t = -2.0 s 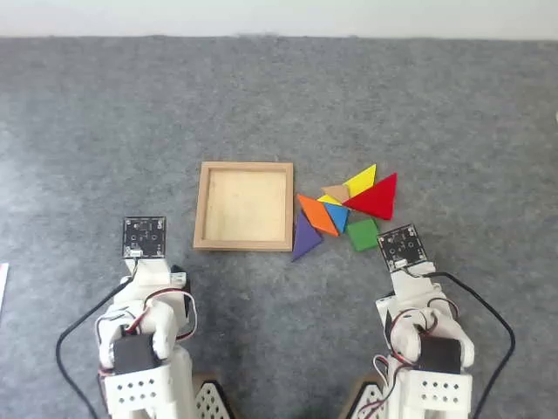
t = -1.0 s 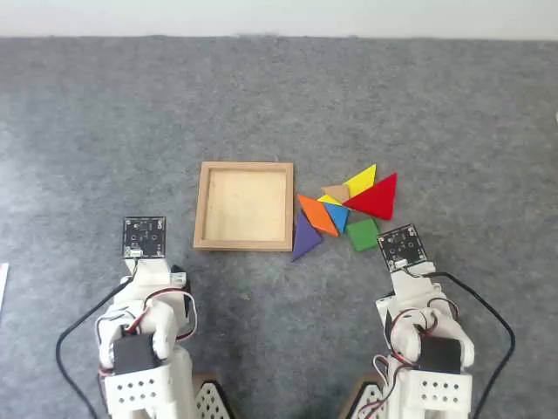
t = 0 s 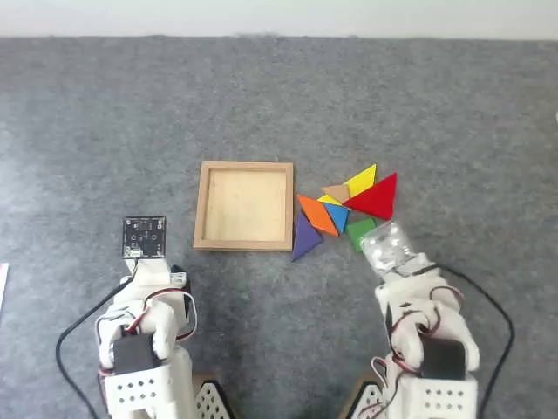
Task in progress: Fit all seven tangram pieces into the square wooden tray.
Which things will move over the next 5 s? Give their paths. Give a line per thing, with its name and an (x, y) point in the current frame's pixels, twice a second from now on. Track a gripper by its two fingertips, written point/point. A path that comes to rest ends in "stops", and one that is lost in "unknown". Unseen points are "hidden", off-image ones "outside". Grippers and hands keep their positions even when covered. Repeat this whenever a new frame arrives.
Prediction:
right gripper: (391, 278)/(398, 275) (378, 212)/(384, 209) (382, 201)/(387, 201) (386, 190)/(391, 193) (388, 181)/(394, 186) (385, 176)/(391, 182) (383, 180)/(389, 185) stops

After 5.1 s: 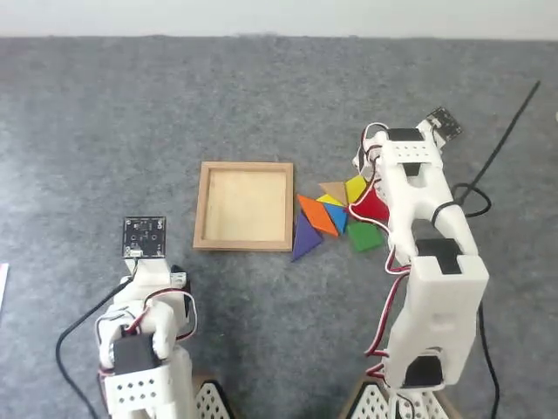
large red triangle: (378, 203) (374, 203) (376, 204) (385, 213) (394, 218) (404, 221) (414, 225) stops
green square: (364, 236) (364, 235) (364, 235) (367, 241) (371, 250) (375, 259) (379, 268) stops
right gripper: (379, 182)/(385, 187) (371, 188)/(378, 193) (371, 188)/(378, 193) (377, 196)/(383, 201) (384, 209)/(394, 210) (391, 223)/(406, 220) (398, 238)/(419, 230) (400, 236)/(424, 226) (402, 230)/(427, 219) (409, 206)/(447, 198) (418, 195)/(460, 194)

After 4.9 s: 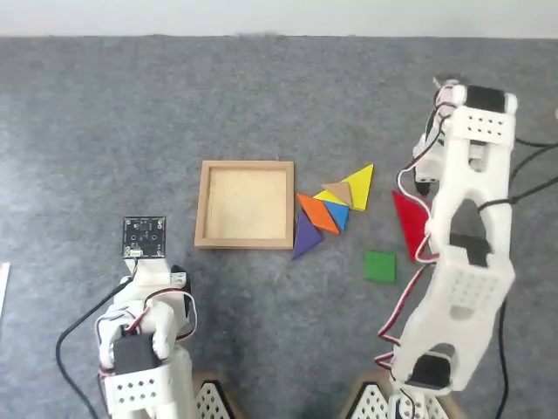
large red triangle: (414, 222) (414, 222) (414, 222) (414, 222) (414, 222) (414, 222) (414, 222) (414, 222) (414, 222) (412, 223) (386, 216)
right gripper: (423, 192)/(465, 192) (398, 205)/(441, 204) (408, 202)/(449, 207) (401, 207)/(442, 201) (400, 214)/(439, 202) (402, 218)/(441, 209) (399, 221)/(439, 211) (396, 223)/(437, 213) (396, 224)/(436, 214) (396, 223)/(435, 216) (371, 213)/(410, 209)

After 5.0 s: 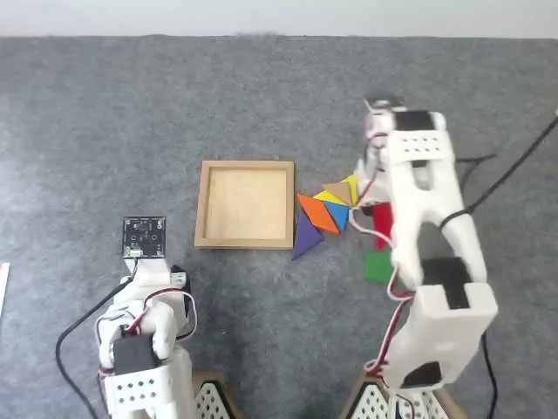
large red triangle: (386, 216) (297, 213) (237, 206) (219, 200) stops
right gripper: (371, 213)/(410, 209) (282, 213)/(319, 203) (223, 201)/(260, 203) (205, 199)/(242, 198) (206, 201)/(243, 196) (207, 203)/(247, 197) (209, 203)/(247, 190) (234, 209)/(256, 187) (246, 214)/(259, 194) (244, 206)/(255, 192) (239, 196)/(249, 184)

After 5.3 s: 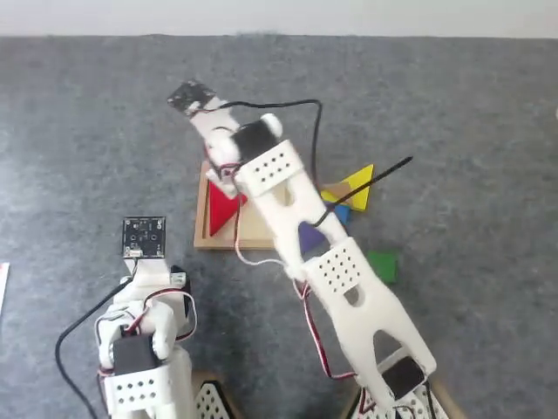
large yellow triangle: (351, 189) (351, 189) (351, 189) (351, 189) (351, 189) (351, 189) (350, 189) (350, 189) (350, 189) (363, 192) (382, 198)
small tan triangle: (341, 191) (341, 191) (341, 191) hidden hidden (344, 199) (344, 207) (344, 207) (343, 207) (341, 202) (338, 196)
right gripper: (235, 190)/(245, 179) (239, 210)/(246, 201) (247, 193)/(254, 187) (288, 166)/(295, 161) (330, 182)/(335, 176) (357, 198)/(360, 190) (356, 205)/(359, 197) (355, 206)/(357, 199) (359, 207)/(361, 199) (360, 201)/(363, 193) (370, 197)/(374, 187)

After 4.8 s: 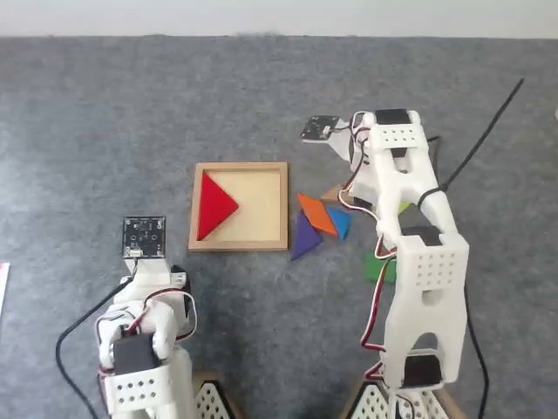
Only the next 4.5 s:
right gripper: (362, 196)/(365, 189) (382, 197)/(386, 185) (384, 220)/(391, 187) (381, 228)/(389, 187) (387, 231)/(393, 188) (384, 231)/(390, 190) (384, 228)/(390, 189) (384, 223)/(390, 187) (366, 218)/(370, 184) (311, 215)/(313, 181)

